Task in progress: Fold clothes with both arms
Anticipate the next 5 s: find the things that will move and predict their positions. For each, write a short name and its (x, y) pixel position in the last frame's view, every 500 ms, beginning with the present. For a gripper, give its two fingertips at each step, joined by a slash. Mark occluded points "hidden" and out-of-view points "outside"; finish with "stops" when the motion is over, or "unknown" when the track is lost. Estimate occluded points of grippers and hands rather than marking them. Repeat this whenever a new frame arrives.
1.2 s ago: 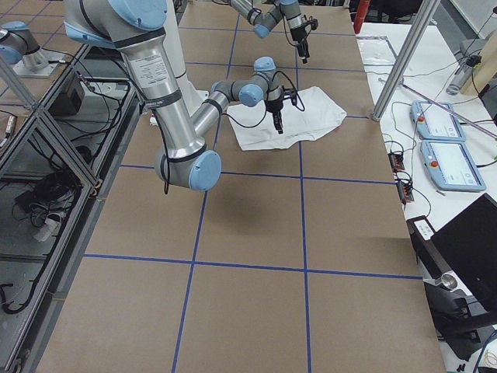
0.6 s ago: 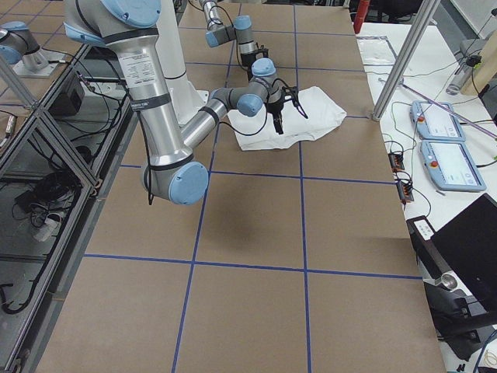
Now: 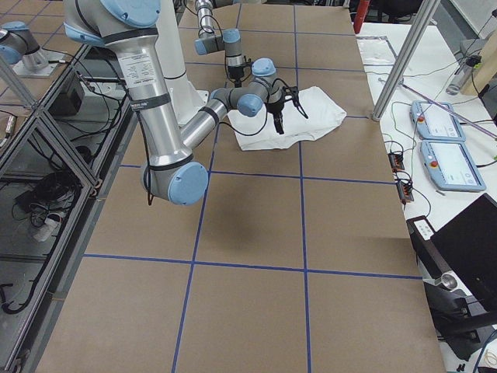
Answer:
robot's left gripper: (241, 98)/(241, 103) (238, 103)/(239, 107) (234, 105)/(234, 109) (234, 108)/(234, 109) (236, 100)/(236, 100) (236, 95)/(236, 95) (236, 95)/(236, 95) (236, 95)/(236, 95) (236, 95)/(236, 95) (236, 93)/(236, 94) (237, 74)/(237, 74)
robot's right gripper: (281, 118)/(282, 134) (281, 119)/(282, 134) (281, 119)/(282, 135) (281, 121)/(281, 136) (275, 123)/(272, 138) (259, 126)/(253, 140) (250, 131)/(243, 144) (246, 134)/(239, 145) (244, 138)/(242, 141) (243, 133)/(242, 134) (236, 108)/(236, 109)

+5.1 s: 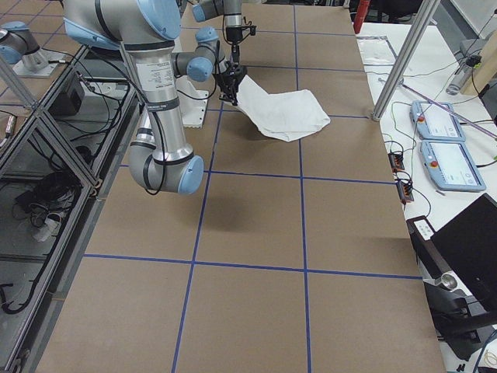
white shirt: (281, 111) (284, 111) (290, 112) (297, 113) (302, 114) stops
robot's left gripper: (238, 71)/(238, 71) (264, 64)/(264, 64) (297, 71)/(297, 71) (316, 84)/(316, 84) (321, 74)/(320, 80) (320, 40)/(315, 48) outside/(311, 7) outside outside stops
robot's right gripper: (236, 105)/(236, 106) (254, 93)/(254, 93) (292, 95)/(292, 96) (319, 108)/(318, 109) (329, 106)/(326, 113) (337, 111)/(335, 126) (335, 161)/(342, 181) (300, 230)/(307, 256) (282, 244)/(287, 272) (277, 249)/(282, 277) (274, 252)/(279, 280)

